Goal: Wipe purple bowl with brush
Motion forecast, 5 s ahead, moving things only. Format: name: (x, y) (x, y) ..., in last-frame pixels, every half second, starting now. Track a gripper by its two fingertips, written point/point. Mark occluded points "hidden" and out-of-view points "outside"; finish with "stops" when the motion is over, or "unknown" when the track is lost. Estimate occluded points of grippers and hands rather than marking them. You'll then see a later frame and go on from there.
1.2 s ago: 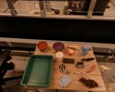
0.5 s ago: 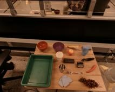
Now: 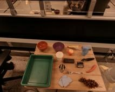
robot's right gripper: (108, 88)/(99, 67) (108, 88)/(99, 67) (108, 88)/(99, 67) (106, 89)/(99, 72) (105, 91)/(98, 74) outside/(96, 76) (103, 90)/(96, 73) (98, 79)/(91, 63) (91, 69)/(86, 56) (88, 62)/(85, 50) (89, 64)/(85, 52)

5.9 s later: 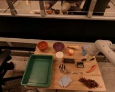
black-handled brush: (85, 62) (85, 62) (85, 62) (85, 62) (85, 62) (85, 62) (85, 62) (85, 62) (85, 62) (84, 62) (84, 60)
robot's right gripper: (87, 60)/(84, 49) (90, 58)/(88, 48) (90, 59)/(89, 49) (92, 59)/(90, 49) (92, 61)/(91, 51) (91, 62)/(89, 53) (92, 62)/(89, 53) (92, 62)/(90, 54) (91, 62)/(89, 56) (90, 60)/(90, 58) (90, 57)/(90, 57)

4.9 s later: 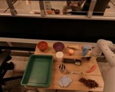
black-handled brush: (84, 60) (86, 58) (92, 55) (93, 54) (89, 56) (87, 56) (82, 56) (80, 55) (76, 52) (73, 49) (72, 46)
robot's right gripper: (90, 58)/(90, 57) (93, 54)/(93, 54) (97, 51)/(96, 50) (97, 50)/(96, 49) (94, 52)/(94, 51) (91, 53)/(90, 52) (85, 52)/(84, 52) (83, 51)/(82, 50) (80, 48)/(79, 47) (74, 45)/(74, 45) (73, 42)/(72, 41)

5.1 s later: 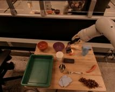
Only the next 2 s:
black-handled brush: (72, 45) (69, 44) (67, 45) (64, 44) (63, 45)
robot's right gripper: (73, 41)/(72, 40) (71, 41)/(70, 40) (68, 41)/(68, 40) (67, 40)/(66, 39) (67, 39)/(66, 38)

